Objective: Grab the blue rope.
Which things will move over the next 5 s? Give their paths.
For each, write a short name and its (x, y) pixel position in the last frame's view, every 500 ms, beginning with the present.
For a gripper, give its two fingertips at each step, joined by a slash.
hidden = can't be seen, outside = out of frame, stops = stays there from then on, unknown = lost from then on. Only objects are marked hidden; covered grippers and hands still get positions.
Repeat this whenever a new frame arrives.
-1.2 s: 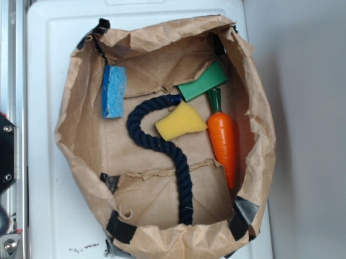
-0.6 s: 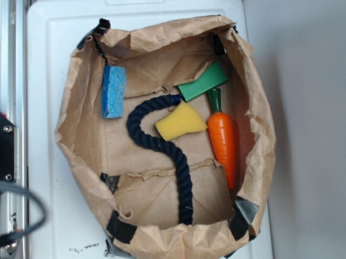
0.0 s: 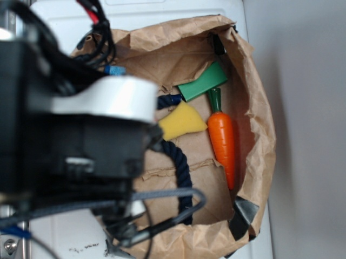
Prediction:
dark blue rope: (164, 147) (164, 147) (164, 147) (164, 147) (164, 147) (164, 147) (164, 147) (164, 147) (161, 145) (152, 135) (147, 129)
yellow sponge: (181, 122) (181, 122) hidden (181, 122) (181, 122) (181, 122) (181, 122) (181, 122) (178, 120) (170, 115) (165, 112)
black robot gripper: (111, 167)/(111, 124) (171, 154)/(171, 114) (176, 140)/(176, 103) (169, 147)/(172, 111) (169, 164)/(182, 138) (170, 182)/(192, 166) (171, 190)/(198, 180) (172, 184)/(197, 174) (171, 173)/(189, 166) (161, 153)/(175, 147) (154, 141)/(166, 135)

